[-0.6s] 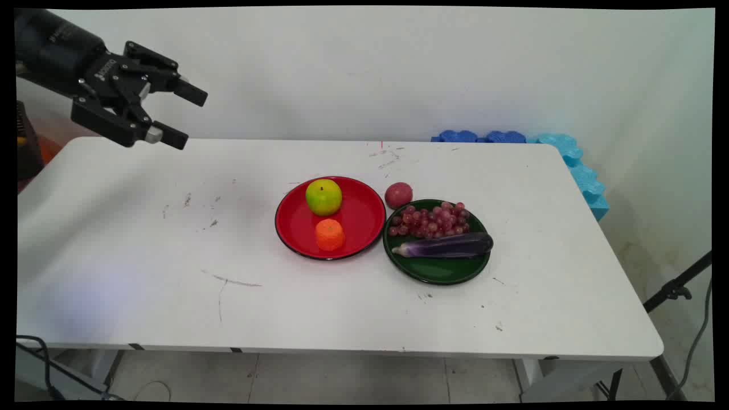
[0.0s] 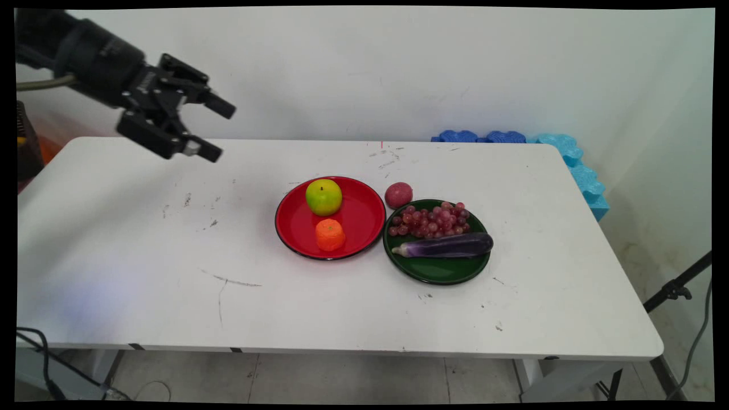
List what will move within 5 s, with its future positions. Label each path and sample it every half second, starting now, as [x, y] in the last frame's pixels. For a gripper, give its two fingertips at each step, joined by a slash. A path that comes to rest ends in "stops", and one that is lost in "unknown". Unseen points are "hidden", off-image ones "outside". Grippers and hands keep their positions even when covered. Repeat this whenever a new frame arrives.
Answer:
purple eggplant: [444, 246] [444, 246] [444, 246] [444, 246] [444, 246] [444, 246] [445, 241] [447, 230] [437, 230] [395, 268] [369, 297]
black robot gripper: [232, 112]/[219, 155] [282, 134]/[276, 176] [331, 157]/[333, 197] [374, 180]/[381, 217] [391, 203]/[395, 234] [408, 225]/[409, 251] [418, 236]/[417, 256] [418, 228]/[416, 244] [404, 230]/[400, 244] [360, 263]/[354, 277] [339, 289]/[332, 304]

